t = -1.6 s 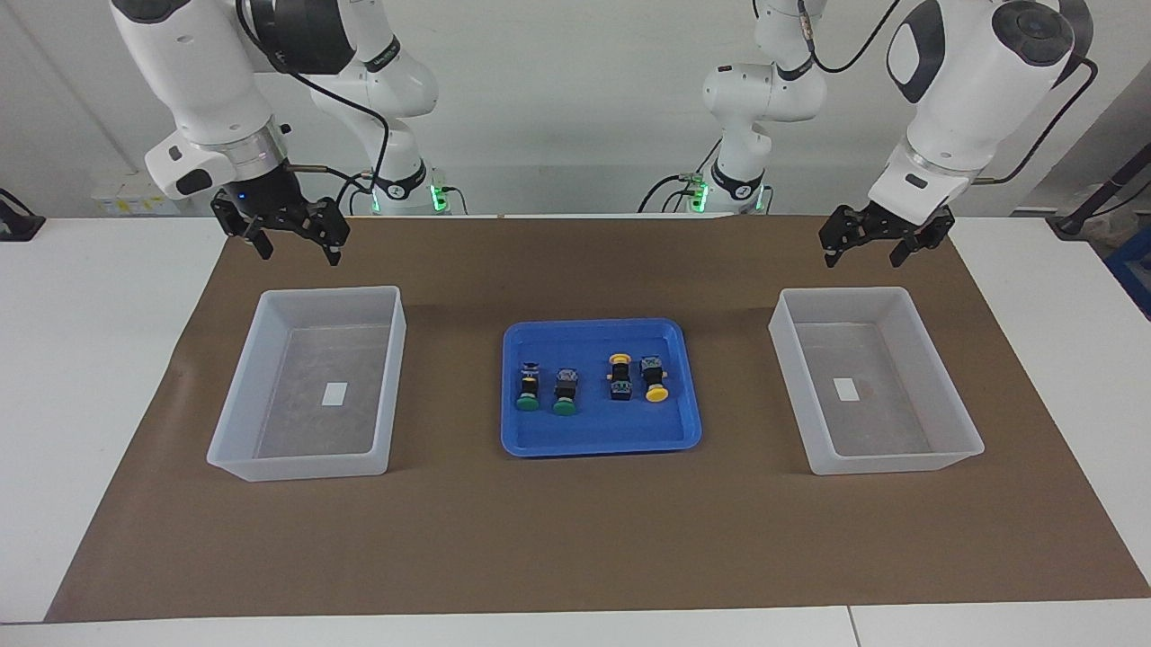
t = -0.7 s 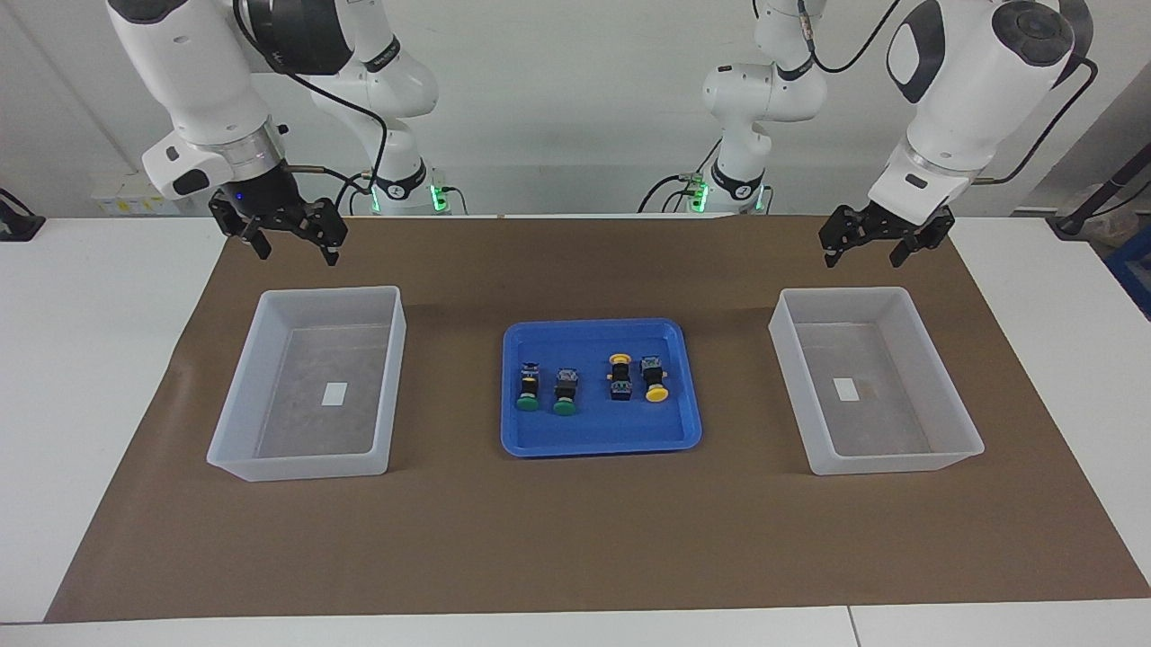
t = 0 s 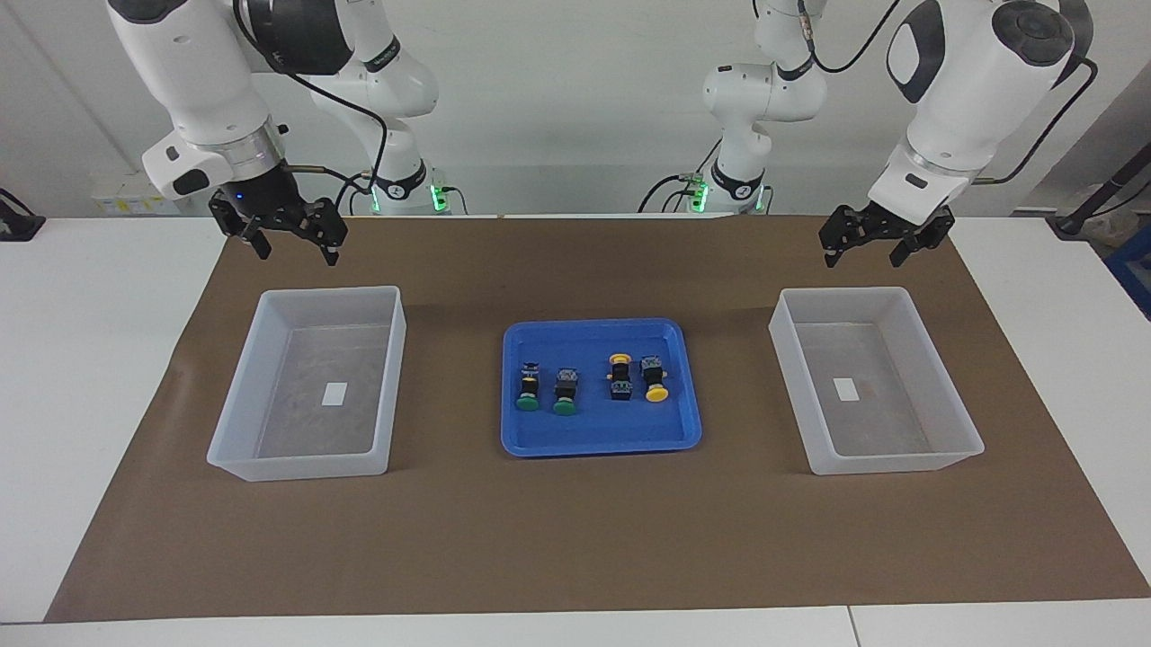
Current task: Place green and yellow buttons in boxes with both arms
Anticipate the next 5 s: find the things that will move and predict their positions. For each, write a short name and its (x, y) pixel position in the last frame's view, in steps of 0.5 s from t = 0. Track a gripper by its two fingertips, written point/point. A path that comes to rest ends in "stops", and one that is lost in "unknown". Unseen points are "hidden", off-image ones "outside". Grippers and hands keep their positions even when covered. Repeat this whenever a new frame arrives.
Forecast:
robot's left gripper: (834, 262)/(894, 261) (834, 262)/(894, 261) (834, 262)/(894, 261) (834, 262)/(894, 261) (834, 262)/(894, 261) (834, 262)/(894, 261) (833, 262)/(893, 261) (833, 262)/(893, 261) (841, 265)/(902, 263) (855, 276)/(916, 274) (856, 279)/(917, 275)
robot's right gripper: (268, 254)/(331, 260) (264, 254)/(327, 260) (296, 276)/(358, 282) (377, 315)/(436, 320) (451, 346)/(506, 351) (484, 358)/(537, 360) (494, 366)/(545, 367) (499, 369)/(549, 372) (510, 376)/(543, 378) (524, 384)/(548, 386) (514, 386)/(531, 388)

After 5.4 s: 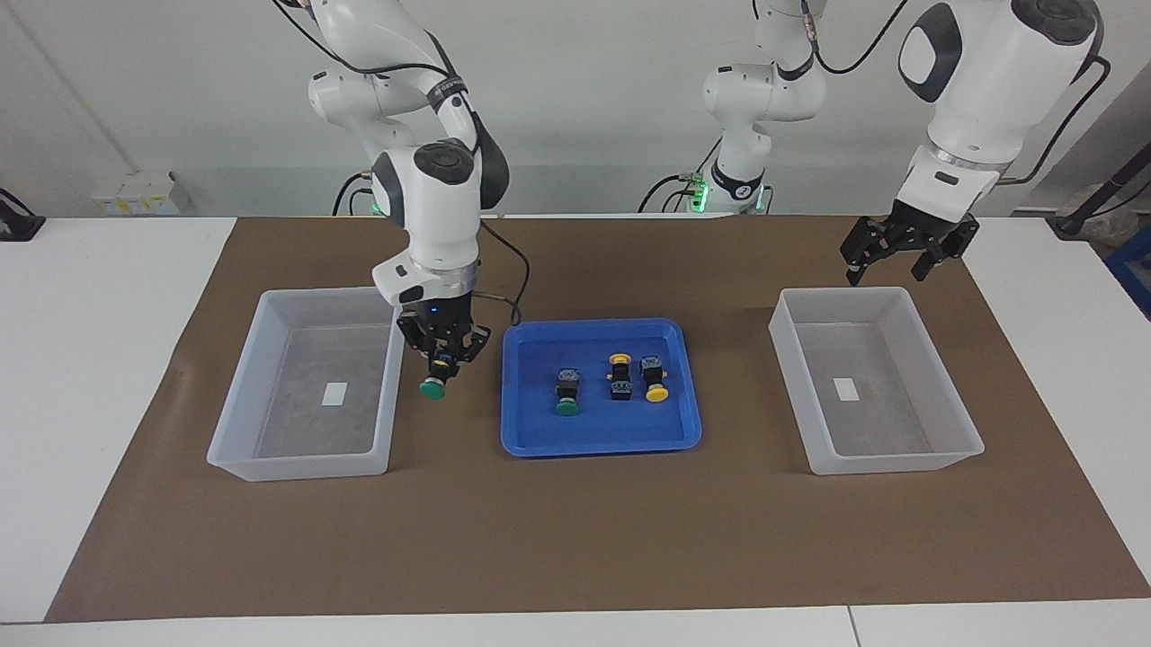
green push button: (435, 376) (350, 368) (315, 372) (313, 407) (317, 423) stops
yellow push button: (621, 377) (621, 377) (621, 377) (621, 377) (621, 377) (621, 377) (621, 377) (618, 377) (633, 380) (660, 385) (722, 395)
robot's left gripper: (856, 279)/(917, 275) (824, 283)/(886, 282) (737, 341)/(794, 341) (656, 377)/(707, 376) (605, 388)/(655, 388) (594, 382)/(640, 383) (594, 380)/(631, 382) (601, 382)/(623, 382) (602, 381)/(623, 382) (619, 384)/(643, 383) (723, 398)/(748, 394)
robot's right gripper: (435, 369)/(453, 373) (348, 359)/(367, 364) (311, 363)/(331, 365) (305, 406)/(324, 405) (312, 420)/(330, 418) (295, 421)/(342, 417) (283, 397)/(342, 394) (305, 373)/(366, 369) (345, 352)/(405, 350) (422, 358)/(480, 356) (488, 369)/(544, 368)

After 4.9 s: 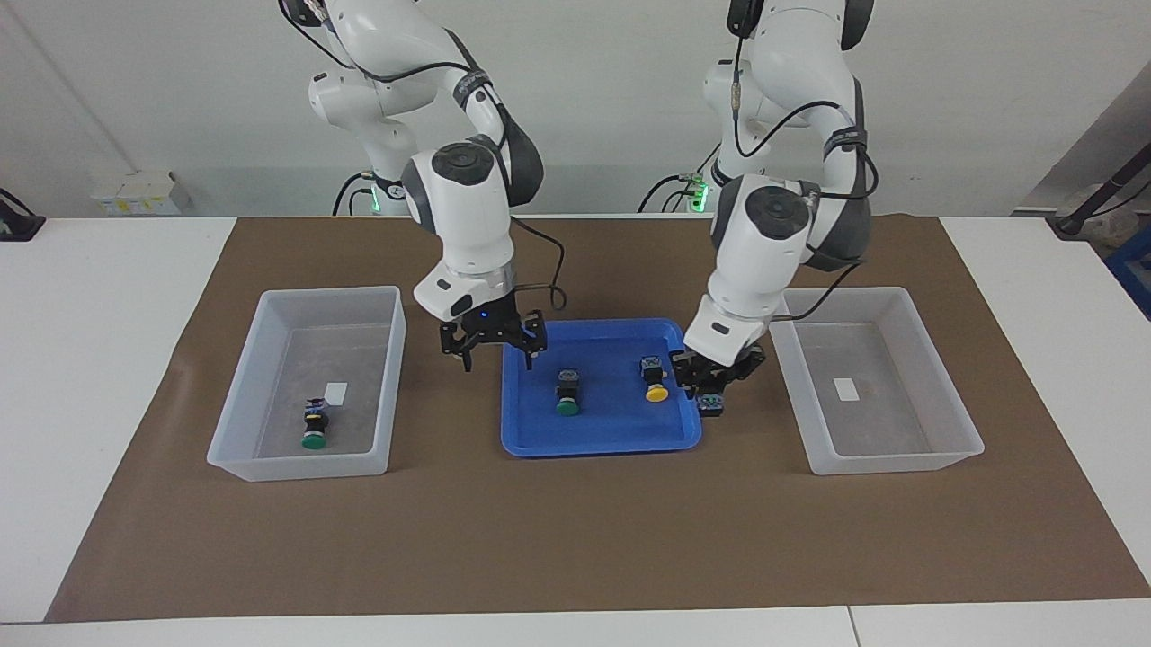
green push button: (315, 424) (315, 424) (315, 424) (315, 424) (315, 424) (315, 424) (315, 424) (315, 424) (269, 431) stops
green push button: (567, 392) (567, 392) (567, 392) (562, 392) (522, 386) (425, 372) (351, 373) (332, 397) (336, 421) stops
yellow push button: (709, 394) (788, 402) (867, 410) (858, 411) stops
robot's left gripper: (702, 396)/(726, 393) (825, 403)/(850, 401) (852, 410)/(876, 409) (837, 413)/(864, 411) (846, 398)/(900, 396) (755, 386)/(807, 380) (708, 390)/(757, 383) (658, 389)/(704, 384) (631, 384)/(672, 381) stops
robot's right gripper: (477, 368)/(533, 367) (520, 375)/(573, 376) (541, 395)/(591, 398) (547, 399)/(582, 401) (520, 397)/(542, 400) (415, 374)/(439, 377) (325, 378)/(351, 379) (323, 400)/(347, 400) (329, 429)/(352, 428) (327, 430)/(350, 430) (300, 433)/(350, 433)

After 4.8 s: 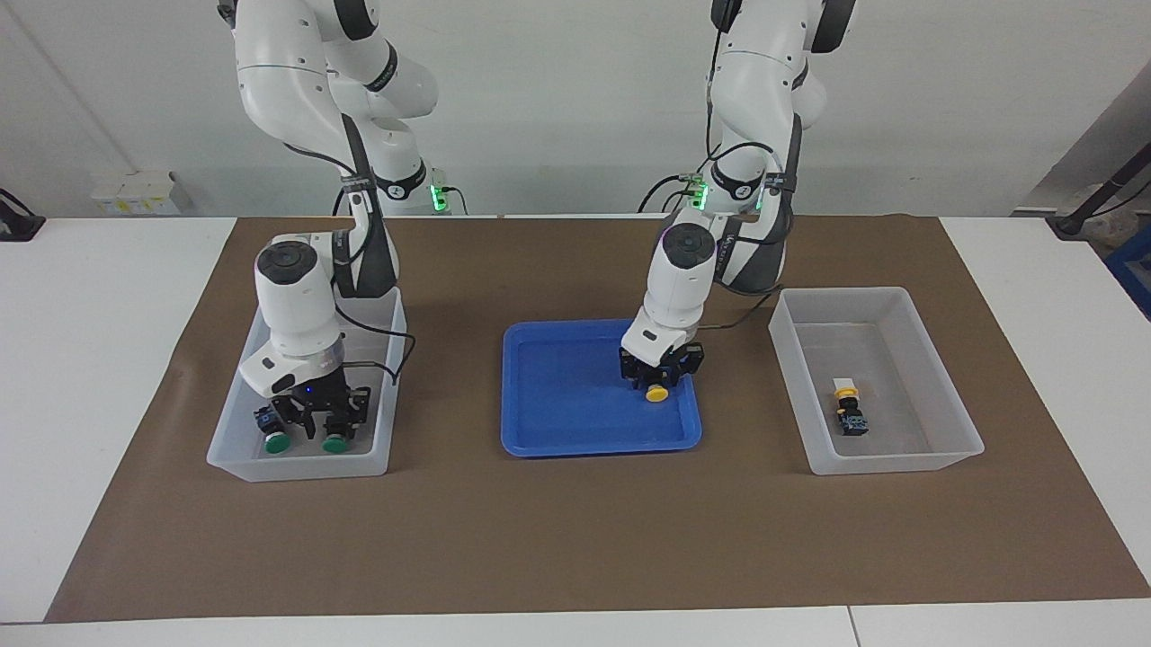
yellow push button: (655, 379) (651, 379) (669, 384) (779, 389) (851, 390) (894, 392) (890, 396) (883, 401) stops
robot's left gripper: (635, 386)/(671, 384) (640, 386)/(661, 385) (650, 389)/(671, 387) (761, 399)/(784, 394) (878, 393)/(902, 391) (879, 396)/(902, 395) (879, 400)/(903, 398) (880, 398)/(932, 396) (858, 355)/(919, 357) (826, 303)/(890, 309) (836, 240)/(902, 246)
robot's right gripper: (313, 435)/(348, 435) (285, 400)/(344, 403) (268, 319)/(330, 324) (263, 274)/(327, 280) (270, 270)/(334, 275) (280, 270)/(342, 274) stops

